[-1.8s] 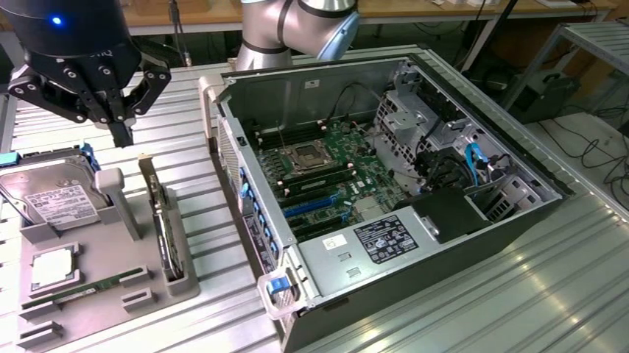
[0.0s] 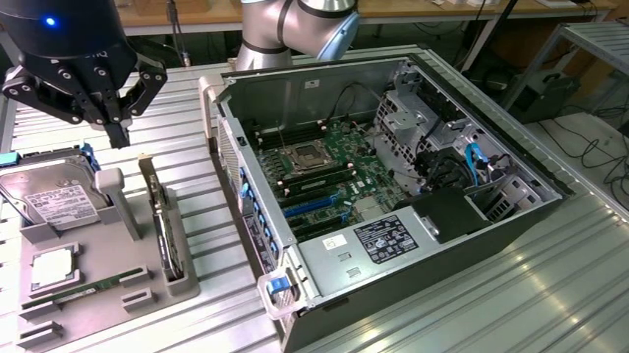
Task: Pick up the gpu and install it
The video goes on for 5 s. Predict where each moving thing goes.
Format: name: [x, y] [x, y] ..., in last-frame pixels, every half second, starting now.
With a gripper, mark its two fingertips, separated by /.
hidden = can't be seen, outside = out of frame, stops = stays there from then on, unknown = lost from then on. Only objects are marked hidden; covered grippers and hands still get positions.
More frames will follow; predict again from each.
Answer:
gripper: [123, 144]/[122, 144] [123, 146]/[123, 146] [124, 149]/[123, 149] [124, 152]/[124, 153] [124, 152]/[124, 152] [124, 152]/[124, 152] [125, 152]/[123, 153] [140, 150]/[107, 155] [150, 150]/[99, 160] stops

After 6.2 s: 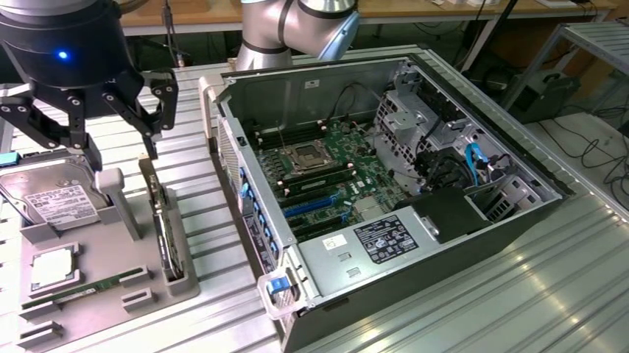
gripper: [152, 156]/[102, 166] [152, 157]/[102, 166] [152, 158]/[103, 167] [152, 158]/[103, 168] [153, 159]/[104, 169] [155, 166]/[106, 175] [161, 186]/[114, 197] [162, 191]/[117, 202] [164, 196]/[119, 206] [165, 200]/[121, 210] [167, 203]/[123, 213]

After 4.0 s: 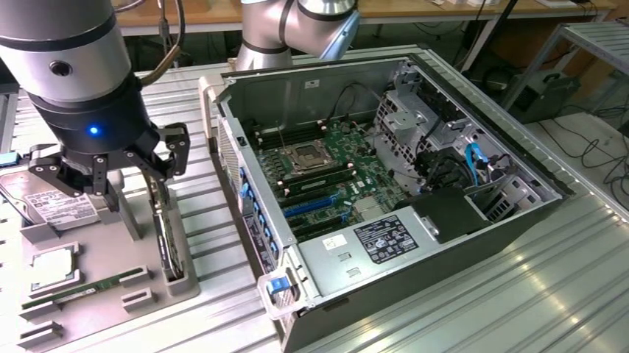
gripper: [164, 196]/[119, 206] [165, 200]/[121, 210] [167, 203]/[123, 213] [167, 204]/[124, 215] [167, 205]/[124, 216] [168, 206]/[125, 217] [168, 208]/[126, 218] stops

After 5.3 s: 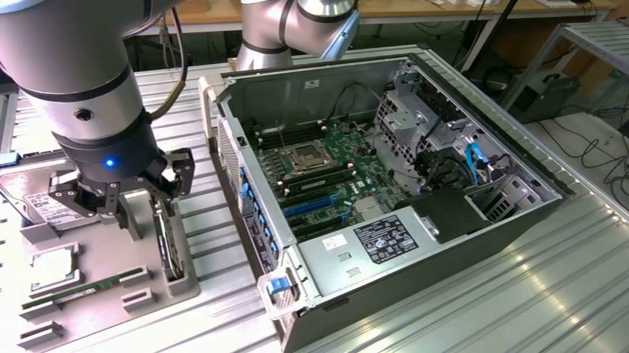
gripper: [170, 212]/[128, 223] [170, 213]/[128, 224] [170, 214]/[129, 224] [171, 215]/[129, 225] [171, 215]/[130, 225] [172, 217]/[131, 228] [174, 224]/[134, 235] [175, 229]/[135, 240] [176, 231]/[136, 242] [177, 233]/[138, 243] [180, 234]/[142, 245]

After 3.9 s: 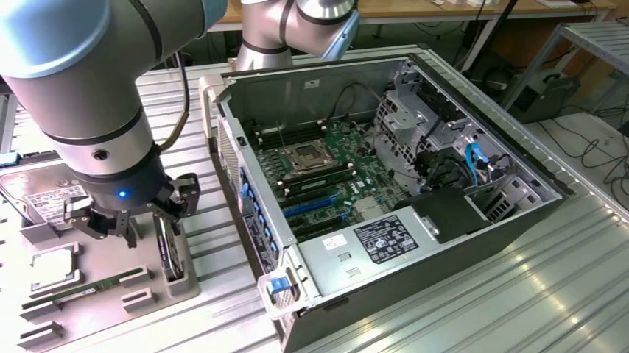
gripper: [176, 231]/[136, 242] [176, 232]/[137, 243] [180, 234]/[142, 244] [181, 234]/[143, 244] [182, 234]/[144, 244] [177, 238]/[151, 245] [178, 238]/[152, 245] [178, 238]/[153, 245] [173, 240]/[159, 243] stops

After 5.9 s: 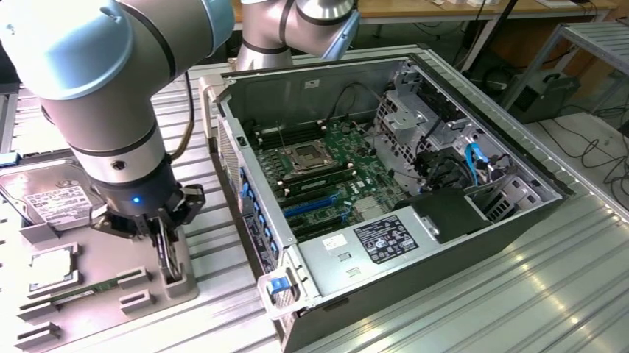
graphics card: [160, 222] [159, 218] [157, 214] [155, 211] [154, 208] [152, 205] [151, 203] [150, 201] [150, 199] stops
gripper: [172, 238]/[158, 241] [171, 235]/[157, 238] [169, 230]/[155, 234] [168, 228]/[154, 231] [167, 225]/[153, 229] [166, 222]/[152, 226] [166, 220]/[151, 224] [165, 218]/[150, 222] [164, 217]/[150, 221] stops

